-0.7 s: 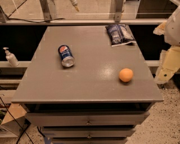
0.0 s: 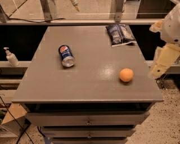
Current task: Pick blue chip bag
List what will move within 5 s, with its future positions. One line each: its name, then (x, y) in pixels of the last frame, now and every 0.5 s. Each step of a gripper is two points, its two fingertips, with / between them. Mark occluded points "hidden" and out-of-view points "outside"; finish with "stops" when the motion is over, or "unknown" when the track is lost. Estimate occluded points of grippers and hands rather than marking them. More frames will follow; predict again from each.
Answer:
robot gripper with yellow fingers: (153, 78)/(149, 75) (148, 74)/(146, 71) (143, 69)/(141, 66) (137, 62)/(135, 59) (131, 54)/(130, 51) (129, 53)/(128, 50) (122, 48)/(121, 46) (115, 44)/(115, 41) (110, 41)/(110, 39) (108, 40)/(109, 38) (109, 39)/(109, 37)

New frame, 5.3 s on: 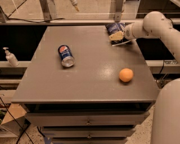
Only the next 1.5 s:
blue chip bag: (119, 34) (117, 26) (115, 18) (113, 13)
robot gripper with yellow fingers: (110, 39)/(110, 37) (111, 30)/(112, 28) (113, 21)/(113, 19) (114, 16)/(114, 14)

